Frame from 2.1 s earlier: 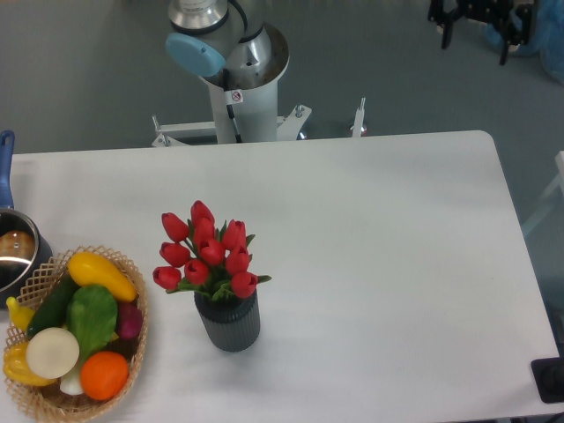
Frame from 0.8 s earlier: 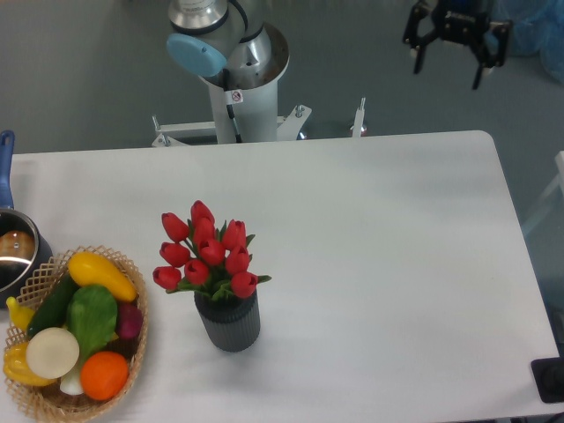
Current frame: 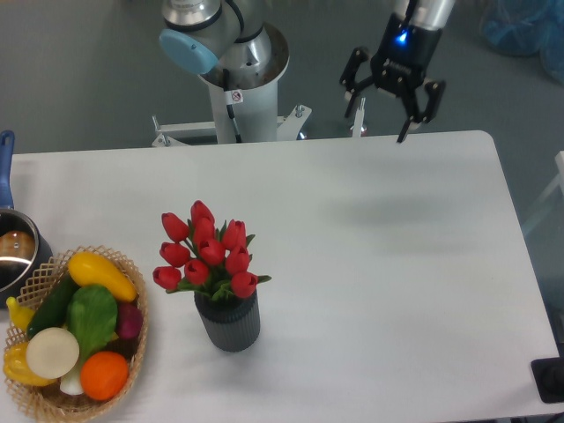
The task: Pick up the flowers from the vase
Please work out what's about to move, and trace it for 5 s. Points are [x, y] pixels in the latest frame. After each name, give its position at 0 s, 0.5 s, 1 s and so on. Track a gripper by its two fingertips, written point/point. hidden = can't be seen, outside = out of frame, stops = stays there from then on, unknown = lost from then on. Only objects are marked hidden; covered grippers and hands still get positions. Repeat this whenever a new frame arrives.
gripper: [398, 139]/[349, 117] [364, 186]/[323, 158] [332, 222]/[292, 190] [297, 237]/[263, 200] [272, 263]/[243, 225] [260, 274]/[227, 234] [257, 275]/[222, 234] [255, 290]/[221, 248] [250, 297]/[217, 255] [247, 299]/[216, 256] [234, 297]/[205, 254]

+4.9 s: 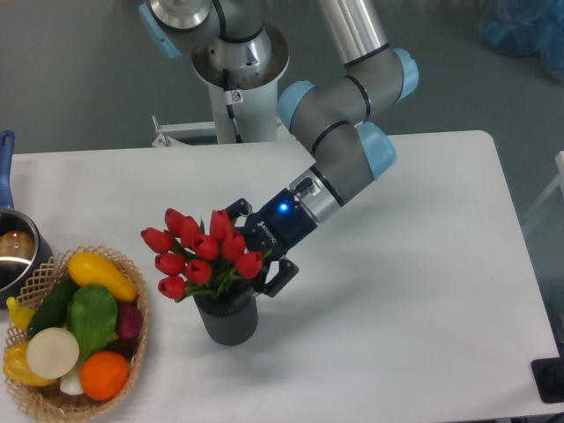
red tulip bouquet: [204, 258] [202, 259] [199, 259] [196, 258] [194, 256] [192, 231] [191, 207] [194, 181] [217, 148] [240, 115] [359, 112]
gripper: [234, 298]/[206, 255] [223, 297]/[197, 255] [221, 291]/[201, 260] [213, 286]/[199, 264] [211, 284]/[198, 265] [219, 273]/[205, 253] [214, 252]/[198, 232] [197, 219]/[179, 198] [196, 188]/[175, 165] [218, 162]/[194, 139] [363, 157]/[331, 142]

